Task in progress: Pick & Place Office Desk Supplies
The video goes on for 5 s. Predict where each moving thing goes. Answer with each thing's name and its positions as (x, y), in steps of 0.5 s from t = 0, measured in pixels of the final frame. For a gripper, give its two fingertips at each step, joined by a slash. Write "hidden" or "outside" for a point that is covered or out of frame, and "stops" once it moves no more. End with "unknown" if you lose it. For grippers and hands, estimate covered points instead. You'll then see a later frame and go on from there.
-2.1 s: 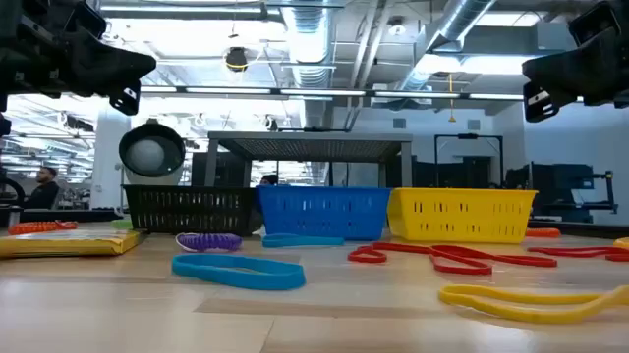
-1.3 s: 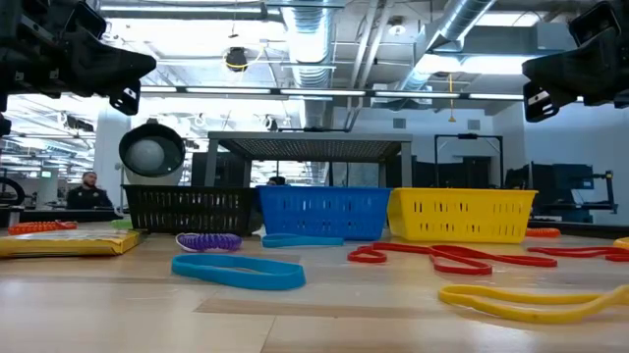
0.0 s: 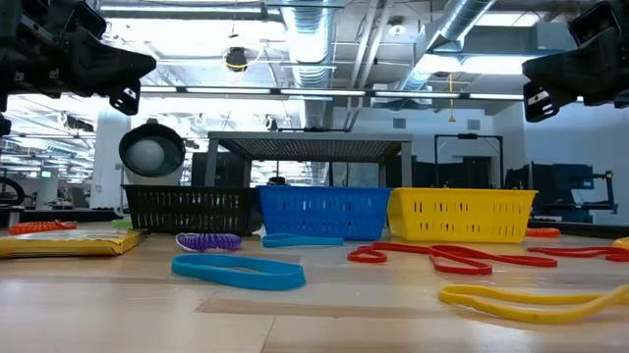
robot's left gripper: (155, 65)/(154, 65) (155, 65)/(154, 65) (155, 49)/(154, 49) (154, 40)/(154, 40) (153, 29)/(152, 29) (149, 12)/(149, 11) (148, 10)/(148, 10) outside (168, 25)/(168, 24) (179, 38)/(179, 38) (179, 35)/(179, 35)
robot's right gripper: (523, 71)/(523, 71) (523, 71)/(523, 71) (523, 71)/(523, 71) (527, 13)/(527, 13) (526, 20)/(526, 20) (523, 41)/(523, 41) (526, 19)/(526, 19) (492, 19)/(492, 19) (467, 115)/(467, 115) (480, 164)/(486, 161) (486, 204)/(492, 199)

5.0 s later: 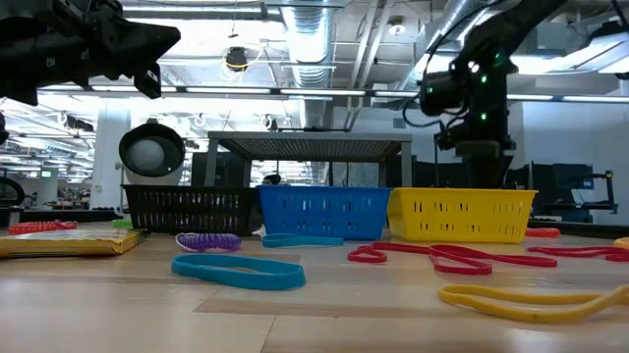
robot's right gripper: (486, 204)/(492, 199) (494, 225)/(500, 220) (489, 237)/(494, 234) (489, 237)/(494, 235) (487, 237)/(494, 236) (488, 237)/(491, 236) (490, 236)/(490, 236) (490, 224)/(490, 224) (485, 213)/(485, 213) (475, 213)/(480, 212) (482, 220)/(484, 218)

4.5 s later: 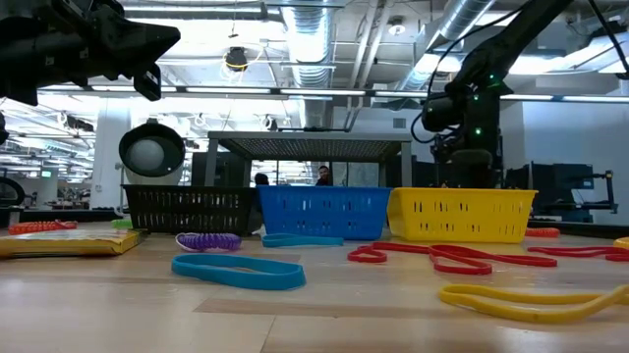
red rubber band: hidden hidden hidden hidden hidden hidden hidden (470, 184) (459, 160) (426, 129) (384, 106)
robot's right gripper: (475, 213)/(480, 212) (482, 220)/(484, 218) (478, 219)/(478, 218) (490, 241)/(490, 238) (493, 243)/(493, 242) (493, 242)/(493, 242) (486, 212)/(486, 212) (477, 174)/(477, 174) (460, 122)/(460, 122) (425, 62)/(425, 62) outside

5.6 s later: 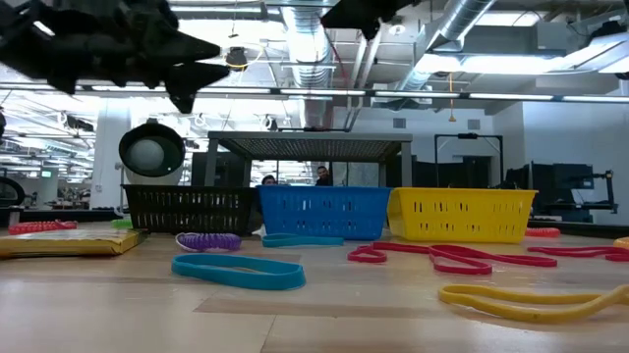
red rubber band: (332, 78) (312, 60) (292, 41) (309, 40) (301, 42) (282, 46) (272, 56) (253, 62) (242, 70) (256, 87) (270, 104)
robot's left gripper: (232, 70)/(223, 52) (276, 61)/(270, 42) (308, 47)/(304, 27) (322, 41)/(319, 23) (321, 33)/(321, 33) (320, 38)/(320, 38) (311, 49)/(311, 49) (266, 27)/(266, 27) (264, 41)/(264, 41) (287, 55)/(287, 55) (302, 67)/(302, 67)
robot's right gripper: (320, 23)/(320, 23) (302, 9)/(302, 9) outside outside outside outside outside outside outside outside outside

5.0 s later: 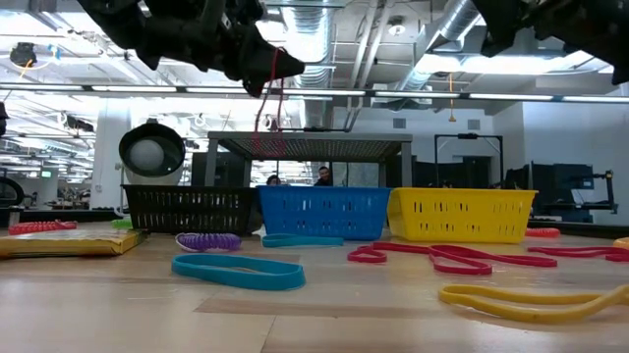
red rubber band: (270, 104) (257, 109) (268, 112) (287, 116) (316, 132) (321, 144) (324, 154) (343, 174) (354, 185) hidden hidden
robot's left gripper: (302, 67)/(302, 67) (286, 75)/(286, 75) (290, 65)/(290, 65) (319, 80)/(319, 79) (339, 106)/(339, 106) (337, 115)/(337, 115) (341, 134)/(341, 134) (364, 159)/(364, 159) (357, 175)/(357, 175) (354, 180)/(354, 177) (351, 146)/(350, 136)
robot's right gripper: outside outside outside/(442, 2) outside/(440, 3) outside/(439, 7) outside/(438, 8) stops

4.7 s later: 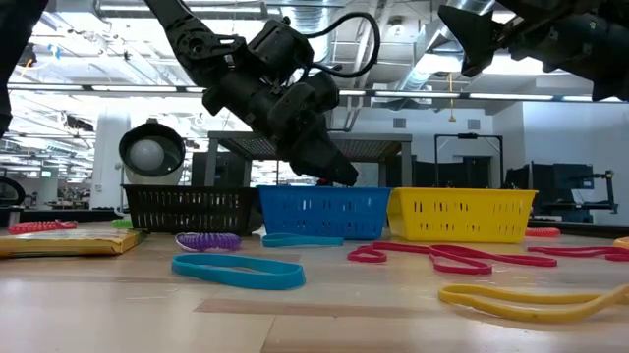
robot's left gripper: (354, 180)/(354, 175) (334, 138)/(333, 127) (300, 162)/(295, 152) (305, 167)/(303, 163) (280, 123)/(276, 115) (257, 93)/(251, 82) stops
robot's right gripper: outside/(438, 11) outside/(437, 12) outside/(437, 14) outside/(437, 14) (438, 24)/(425, 51) (454, 28)/(445, 53) (470, 102)/(476, 118) (494, 163)/(506, 163) (514, 192)/(528, 190) (514, 192)/(532, 194) (520, 211)/(540, 213)

